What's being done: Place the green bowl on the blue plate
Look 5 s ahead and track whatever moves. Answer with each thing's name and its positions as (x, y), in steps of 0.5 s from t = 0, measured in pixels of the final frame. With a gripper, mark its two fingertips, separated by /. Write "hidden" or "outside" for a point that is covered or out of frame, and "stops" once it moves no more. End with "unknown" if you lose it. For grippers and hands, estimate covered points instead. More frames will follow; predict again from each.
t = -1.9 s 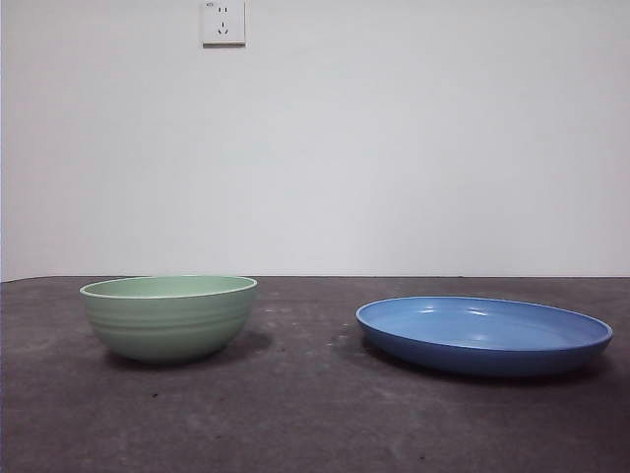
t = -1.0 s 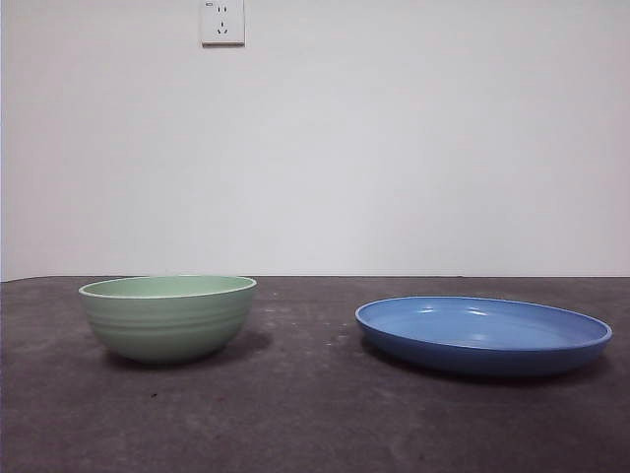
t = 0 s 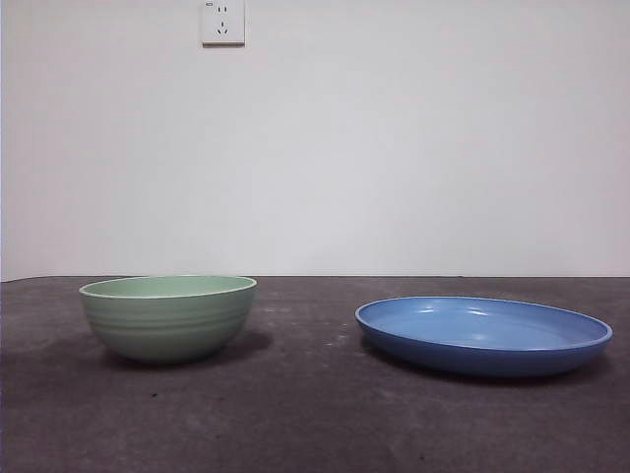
green bowl: (168, 318) (168, 318) (168, 318) (168, 318) (168, 318) (168, 318) (168, 318) (168, 318) (168, 318) (172, 315) (207, 230)
left gripper: outside outside outside outside (44, 29)/(114, 0) (35, 125)/(106, 100) (61, 228)/(131, 213) (78, 288)/(143, 278) (94, 312)/(130, 305) (107, 303)/(122, 300) (141, 221)/(154, 218)

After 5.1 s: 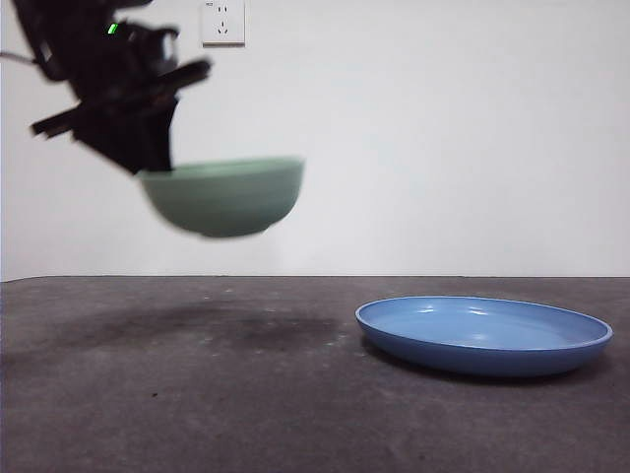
green bowl: (222, 196) (324, 156) (412, 193) (458, 251) (467, 292) (472, 307) stops
left gripper: (155, 189)/(167, 185) (252, 155)/(264, 150) (338, 198)/(349, 192) (383, 252)/(394, 248) (393, 289)/(403, 285) (390, 300)/(409, 292) (381, 295)/(421, 287) (350, 157)/(391, 138) outside (191, 5)/(231, 0) (166, 78)/(204, 38)

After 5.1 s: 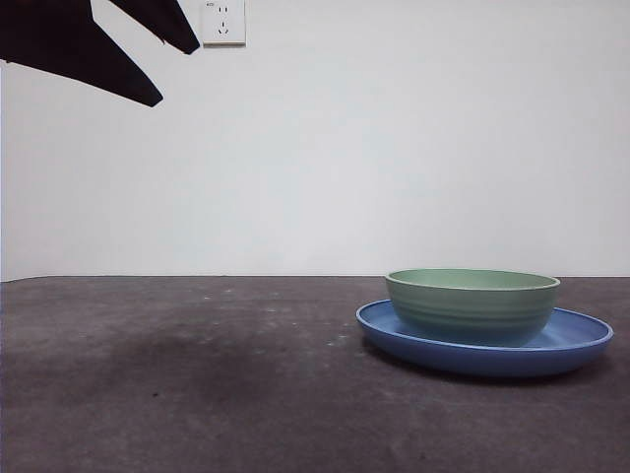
green bowl: (472, 308) (472, 308) (472, 308) (472, 308) (472, 308) (470, 308) (440, 276) (378, 209) (302, 258) (291, 309) (290, 310)
blue plate: (483, 336) (483, 336) (483, 336) (483, 336) (483, 336) (482, 336) (451, 305) (386, 237) (311, 285) (298, 334) (298, 336)
right gripper: outside outside outside (594, 226)/(624, 251) (572, 313)/(606, 329) (575, 329)/(587, 335) (545, 294)/(555, 299) (481, 228)/(491, 232) (410, 276)/(419, 280) (399, 325)/(409, 329) (412, 241)/(451, 264)

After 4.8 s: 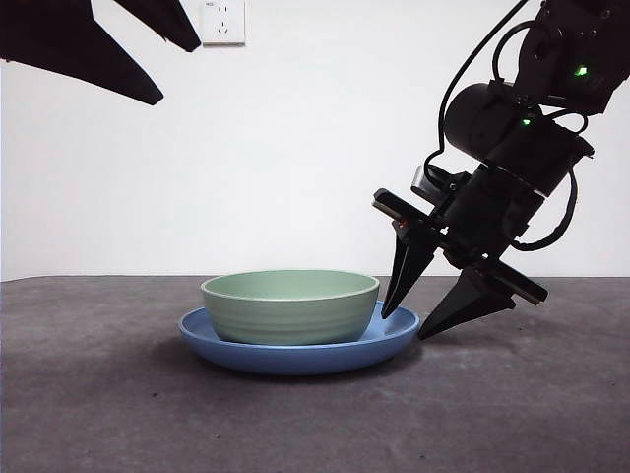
left gripper: (159, 101)/(196, 48) (159, 101)/(196, 48) (159, 101)/(196, 48) (159, 101)/(196, 48) (170, 84)/(184, 67) (172, 81)/(181, 71) (165, 71)/(175, 62) outside outside outside outside
right gripper: (384, 316)/(421, 337) (447, 148)/(487, 173) (538, 58)/(575, 100) (566, 45)/(600, 95) (578, 63)/(594, 80) (578, 65)/(590, 76) stops

